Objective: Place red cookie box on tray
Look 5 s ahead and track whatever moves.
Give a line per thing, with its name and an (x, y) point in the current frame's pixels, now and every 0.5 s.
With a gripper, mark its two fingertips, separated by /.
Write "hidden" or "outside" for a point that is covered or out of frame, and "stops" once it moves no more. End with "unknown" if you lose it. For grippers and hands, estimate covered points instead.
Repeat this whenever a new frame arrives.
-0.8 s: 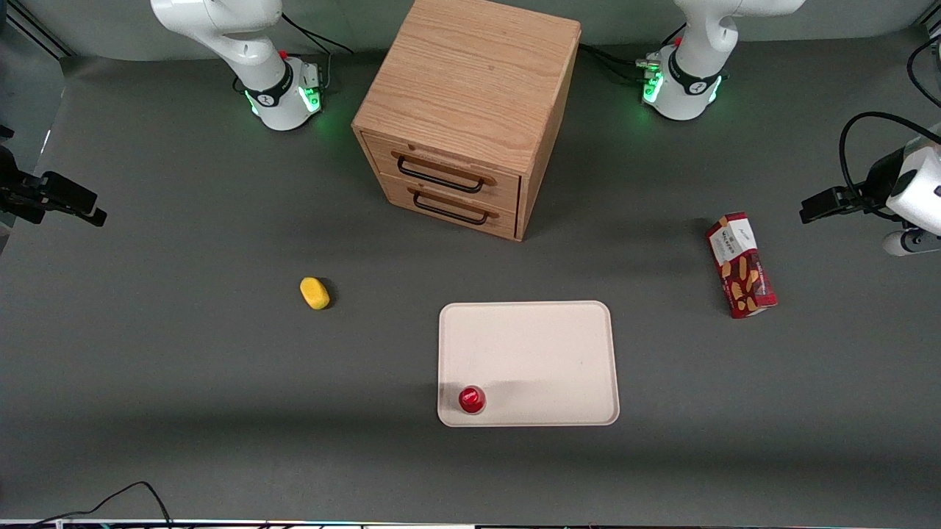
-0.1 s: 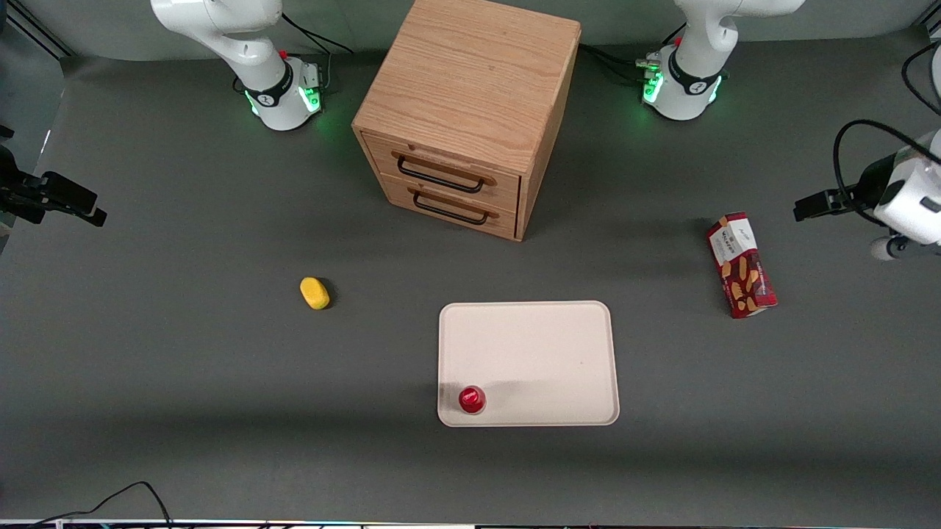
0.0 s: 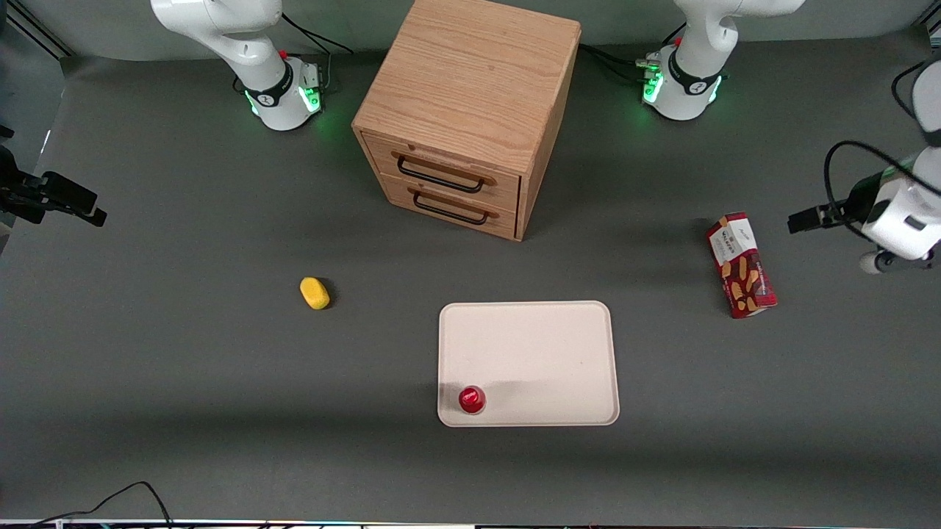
red cookie box: (741, 266) (741, 266) (743, 264) (765, 234) (787, 205) (804, 179) (684, 249) (618, 303) (584, 341) (579, 345) (576, 347)
gripper: (793, 227)/(846, 217) (757, 257)/(800, 248) (735, 276)/(773, 268) (741, 280)/(753, 277) (741, 253)/(747, 252) (806, 196)/(814, 196) (697, 257)/(703, 255) (608, 336)/(613, 332) (589, 354)/(594, 352) (581, 359)/(586, 357) (570, 364)/(591, 356)

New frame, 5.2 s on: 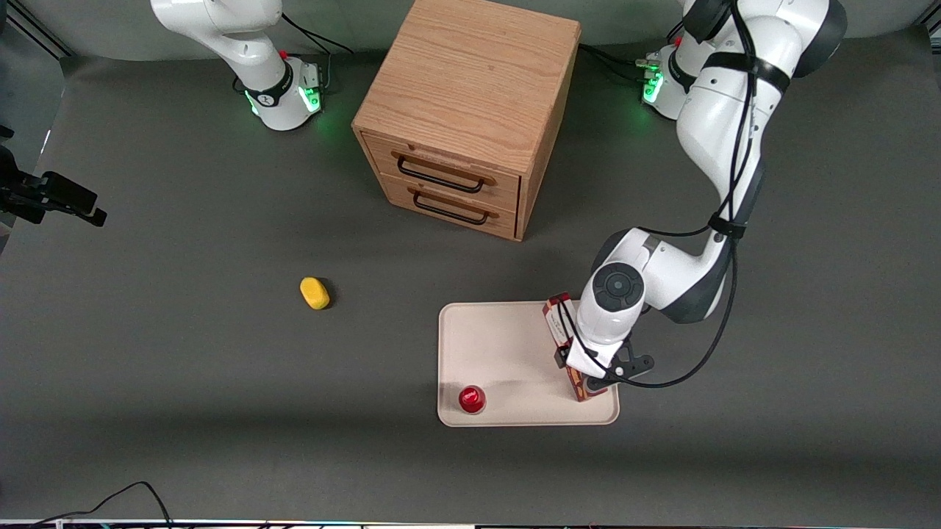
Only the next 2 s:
gripper: (572, 363)/(607, 349) (608, 316)/(656, 301) (704, 260)/(761, 250) (781, 208)/(838, 205) (796, 199)/(853, 195)

